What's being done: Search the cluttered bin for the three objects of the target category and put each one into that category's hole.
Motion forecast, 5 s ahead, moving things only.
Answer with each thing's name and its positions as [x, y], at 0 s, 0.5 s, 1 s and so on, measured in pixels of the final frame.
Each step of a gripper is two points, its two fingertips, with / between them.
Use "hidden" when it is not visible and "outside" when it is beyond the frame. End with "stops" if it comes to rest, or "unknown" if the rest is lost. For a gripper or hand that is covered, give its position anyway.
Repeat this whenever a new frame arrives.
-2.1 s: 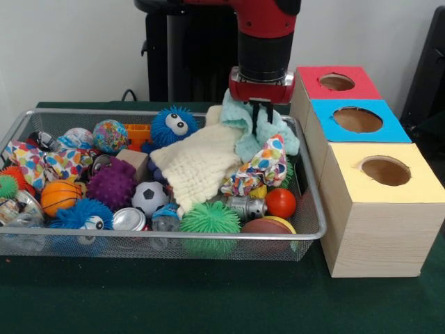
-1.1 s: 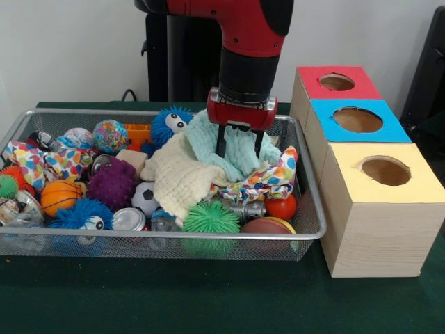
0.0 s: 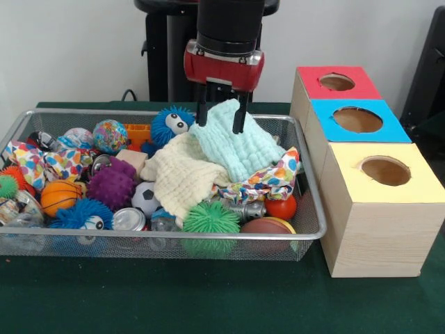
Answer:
polka-dot crumpled paper: [48, 164] [48, 164] [48, 164] [48, 164] [48, 164] [48, 164] [48, 164] [46, 165] [39, 169] [34, 175] [42, 177]
crushed clear plastic bottle: [68, 146] [68, 146] [68, 146] [68, 146] [68, 146] [68, 146] [68, 146] [68, 147] [66, 151] [64, 154] hidden
gripper: [229, 131]/[202, 126] [213, 137]/[186, 131] [196, 155]/[167, 149] [170, 158]/[142, 151] [133, 159]/[107, 150] [114, 165]/[89, 155] [91, 161]/[67, 151] [68, 149]/[45, 137] [54, 166]/[32, 155] [43, 187]/[22, 176] [39, 191]/[39, 190]

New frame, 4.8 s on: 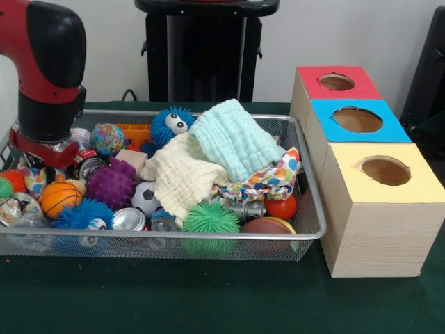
polka-dot crumpled paper: [36, 177] [51, 177] [74, 173] [82, 168] [93, 164] [97, 164] [100, 160] [111, 154] [117, 152] [118, 151] [123, 151]
small orange basketball: [61, 200] [70, 200] [99, 186] [108, 186] [115, 188] [133, 204] [141, 215] stops
purple knobbly ball: [112, 184] [115, 183] [136, 180] [136, 181] [137, 182] [137, 181] [136, 180] [137, 180] [138, 180] stops
small soccer ball: [149, 199] [149, 199] [164, 200] stops
green, orange and blue spiky toy: [12, 184] [20, 184] [42, 192] [45, 186] [53, 180] [55, 177] [59, 173] [71, 167] [77, 164] [79, 162] [87, 158]
yellow toy duck: [72, 189] [79, 189] hidden hidden hidden [97, 193] [97, 192] [96, 191] [96, 190] [98, 188] [100, 185]
crushed clear plastic bottle: hidden hidden hidden [65, 159] [65, 163] [65, 166] [65, 168] [64, 171] [64, 173] stops
gripper: [44, 192]/[27, 184] [44, 190]/[44, 190] [74, 191]/[74, 191] [76, 183]/[75, 183] [88, 171]/[88, 171] [92, 170]/[91, 170] [91, 165]/[91, 165] [102, 161]/[102, 161] [113, 160]/[113, 160] [115, 159]/[114, 159] [120, 160]/[120, 160]

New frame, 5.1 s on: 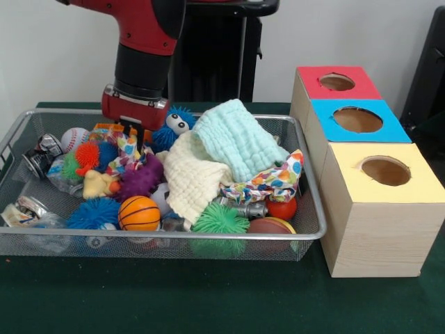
polka-dot crumpled paper: [124, 151] [129, 150] [128, 149] [124, 150] [123, 151] [120, 151] [120, 150] [125, 147] [131, 142] [132, 142] [127, 146]
green, orange and blue spiky toy: [88, 157] [90, 154] [90, 154] [87, 158] [86, 159] [83, 160] [83, 160] [85, 157] [92, 150] [93, 150] [88, 158]
yellow toy duck: [101, 184] [103, 182] [103, 181] [101, 184] [100, 185] [98, 187] [99, 187] [100, 183] [102, 175] [102, 173] [96, 182]
gripper: [125, 160]/[124, 160] [127, 158]/[127, 158] [126, 157]/[126, 157] [123, 159]/[123, 159] [123, 159]/[123, 159] [120, 160]/[120, 160] [119, 157]/[119, 157] [122, 154]/[121, 154] [128, 147]/[128, 147] [129, 147]/[128, 147] [122, 152]/[122, 152]

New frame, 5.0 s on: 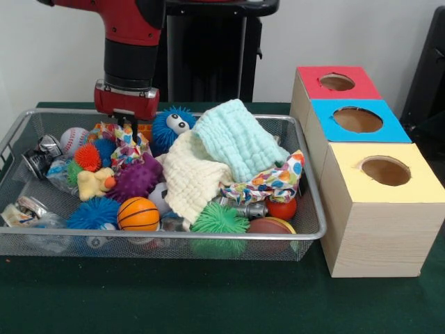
polka-dot crumpled paper: [127, 146] [120, 148] [107, 148] [99, 153] [98, 156] [96, 154] [86, 152] [81, 153] [84, 149] [94, 145] [95, 149]
green, orange and blue spiky toy: [88, 158] [81, 164] [74, 161] [75, 163] [77, 166] [75, 169] [69, 175] [70, 175] [72, 173] stops
yellow toy duck: [96, 182] [91, 191] [90, 192] stops
white baseball: [74, 141] [73, 141] [54, 138] [47, 138] stops
crushed clear plastic bottle: [65, 175] [57, 178] [44, 192] [35, 195] [32, 196] stops
gripper: [120, 153]/[119, 153] [104, 154]/[104, 154] [102, 152]/[101, 152] [100, 160]/[95, 159] [108, 163]/[86, 160] [100, 153]/[77, 150] [92, 147]/[68, 143] [91, 145]/[66, 141] [95, 135]/[69, 130] [107, 131]/[85, 127] [110, 132]/[87, 130]

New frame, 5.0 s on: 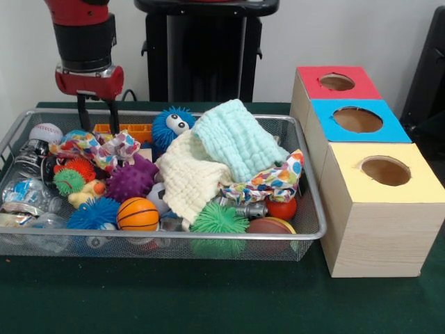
mint green cloth: [239, 140] [239, 140] [239, 140] [239, 140] [239, 140] [239, 140] [239, 140] [239, 143] [238, 147] [230, 148] [219, 147]
cream cloth: [195, 175] [195, 175] [195, 175] [195, 175] [195, 175] [195, 175] [195, 175] [193, 178] [191, 179] [184, 178] [175, 175]
polka-dot crumpled paper: [267, 182] [267, 182] [267, 182] [267, 182] [267, 182] [267, 182] [267, 182] [267, 182] [269, 197] [266, 196] [266, 196]
gripper: [109, 133]/[87, 131] [118, 127]/[94, 125] [126, 115]/[102, 113] [147, 115]/[123, 114] [178, 120]/[153, 120] [198, 126]/[173, 126] [208, 138]/[183, 140] [210, 165]/[185, 167] [196, 176]/[172, 176] [184, 177]/[159, 176] [154, 177]/[154, 177]

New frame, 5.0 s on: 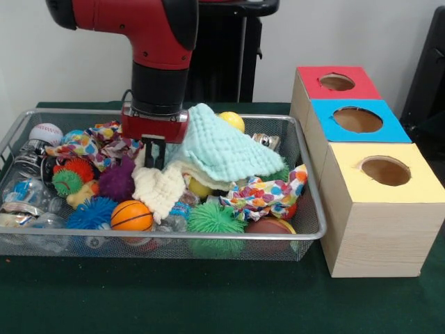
mint green cloth: [218, 147] [187, 147] [147, 150] [132, 153] [123, 155] [96, 153] [61, 156] [58, 157] [59, 157] [74, 164] [102, 173]
cream cloth: [174, 175] [148, 164] [116, 161] [100, 163] [90, 164] [61, 163] [33, 157] [31, 157] [33, 157] [47, 161] [67, 172]
polka-dot crumpled paper: [94, 146] [86, 147] [75, 144] [72, 142] [72, 143] hidden [70, 126] [74, 127] [75, 127] [96, 136] [125, 139]
purple knobbly ball: [122, 180] [121, 182] [118, 182] [115, 182] [115, 182] hidden [97, 185] [96, 184] [96, 184] [102, 184] hidden
small soccer ball: hidden [153, 198] [152, 198] [149, 197] [148, 197] [146, 197] [140, 194] [142, 193] [144, 193] [145, 193] [154, 197]
yellow toy duck: [84, 194] [82, 195] [81, 196] hidden hidden [75, 200] hidden [73, 200] [73, 200] hidden hidden
gripper: [150, 177]/[150, 177] [123, 163]/[123, 163] [64, 136]/[64, 136] [53, 143]/[53, 143] [59, 148]/[59, 148] [31, 140]/[31, 140] outside [9, 131]/[9, 131] [11, 133]/[11, 133] [39, 144]/[39, 144] [75, 153]/[75, 153]

